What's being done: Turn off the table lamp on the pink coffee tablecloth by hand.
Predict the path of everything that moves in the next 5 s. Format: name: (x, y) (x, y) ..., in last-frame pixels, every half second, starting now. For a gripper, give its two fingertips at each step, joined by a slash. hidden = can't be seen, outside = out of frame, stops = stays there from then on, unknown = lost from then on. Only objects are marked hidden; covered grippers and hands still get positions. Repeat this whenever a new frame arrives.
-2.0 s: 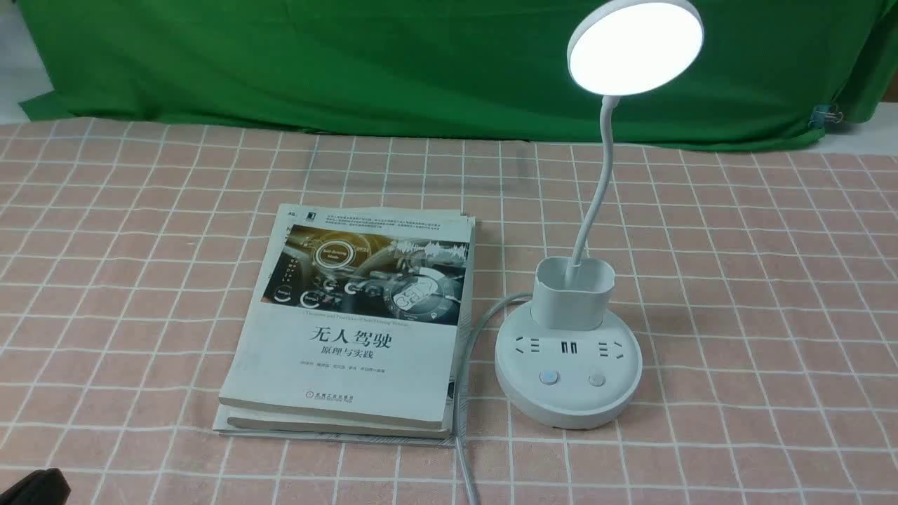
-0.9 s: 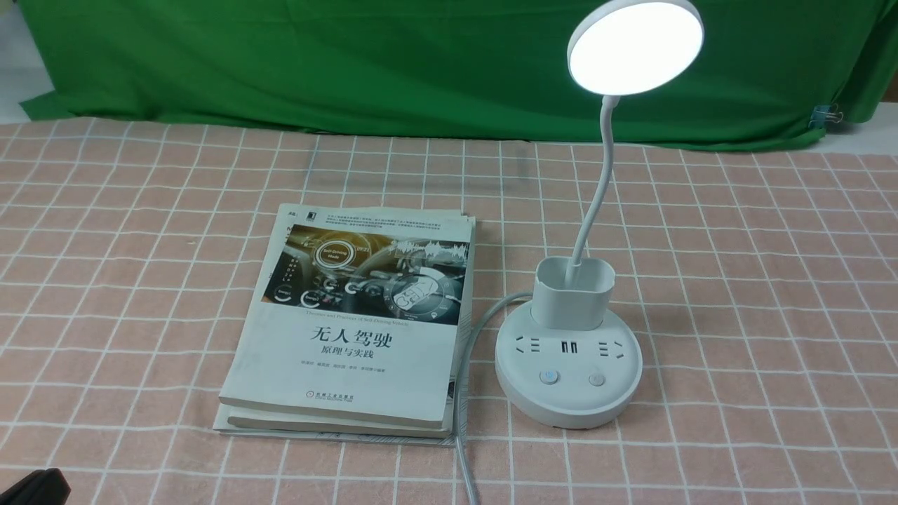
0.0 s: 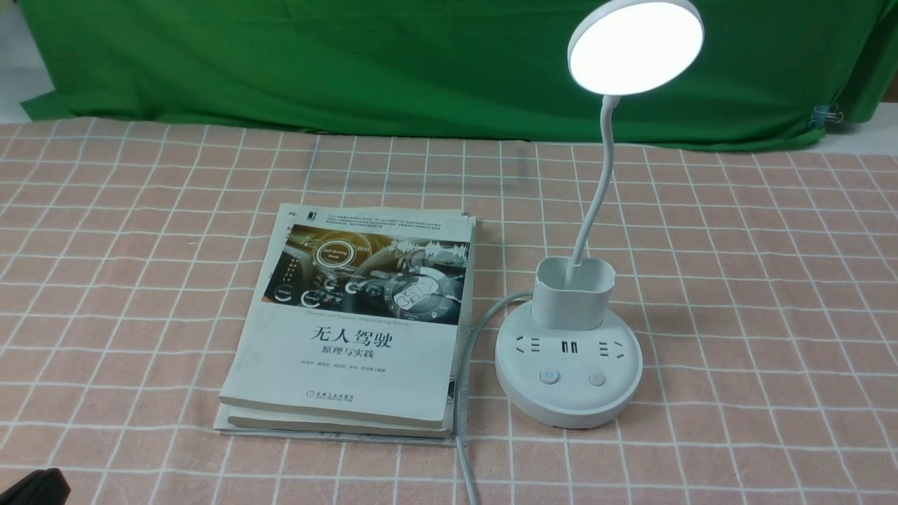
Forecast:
robot's right gripper: outside (781, 370)/(788, 368) (608, 380)/(613, 378) (586, 370)/(590, 369) (596, 376)/(600, 374) (606, 355)/(610, 353) (604, 357)/(609, 356) (598, 358)/(602, 357) (594, 358)/(599, 356) (600, 351)/(605, 350) (601, 372)/(605, 371)

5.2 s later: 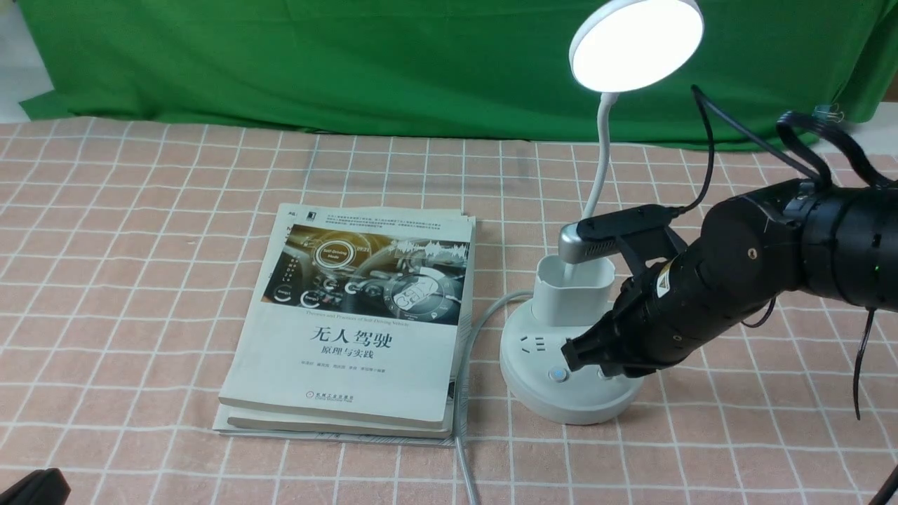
robot's right gripper: (602, 365)/(607, 364) (600, 374)/(604, 372) (598, 363)/(603, 361) (596, 371)/(601, 370) (597, 344)/(602, 343) (590, 363)/(595, 361) (615, 316)/(620, 315) (715, 365)/(720, 362) (785, 319)/(790, 317) outside outside

